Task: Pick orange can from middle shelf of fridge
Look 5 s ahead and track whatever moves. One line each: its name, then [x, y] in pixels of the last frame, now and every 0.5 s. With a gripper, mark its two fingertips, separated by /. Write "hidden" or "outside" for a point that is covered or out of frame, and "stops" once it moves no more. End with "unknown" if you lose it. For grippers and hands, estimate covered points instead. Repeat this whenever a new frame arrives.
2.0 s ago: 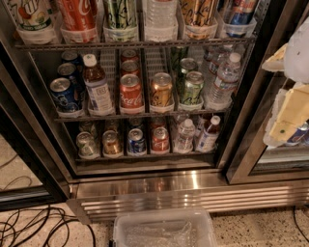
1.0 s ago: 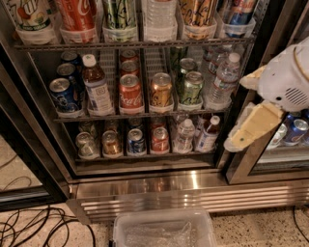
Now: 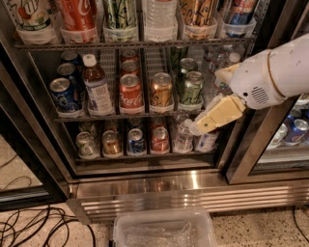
robot gripper with yellow fingers: [191, 131]/[216, 73] [176, 127]/[209, 74] [151, 130]/[193, 82] [137, 123]/[183, 79] [130, 121]/[179, 77] [129, 127]/[182, 88] [143, 138]/[200, 114] [144, 135]/[204, 114] [143, 133]/[204, 112] [134, 123]/[195, 105] [132, 119]/[194, 103]

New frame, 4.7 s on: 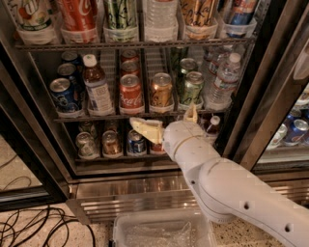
robot gripper with yellow fingers: [130, 120]/[193, 103] [133, 118]/[195, 103] [136, 112]/[192, 100] [139, 104]/[187, 95] [139, 100]/[184, 92] [139, 96]/[181, 88] [141, 95]/[178, 88] [143, 96]/[176, 89] [145, 96]/[176, 89] [147, 96]/[177, 89] [148, 93]/[177, 86]

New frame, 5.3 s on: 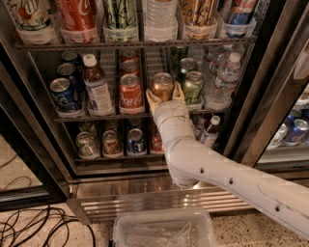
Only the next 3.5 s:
orange can: [162, 90] [161, 89] [160, 88] [162, 85] [168, 79] [162, 82] [158, 88] [160, 94]
robot gripper with yellow fingers: [148, 90]/[177, 82] [147, 88]/[176, 81] [147, 85]/[175, 79] [148, 81]/[176, 75] [153, 73]/[182, 68] [148, 74]/[178, 71] [145, 79]/[174, 75] [147, 86]/[175, 81]

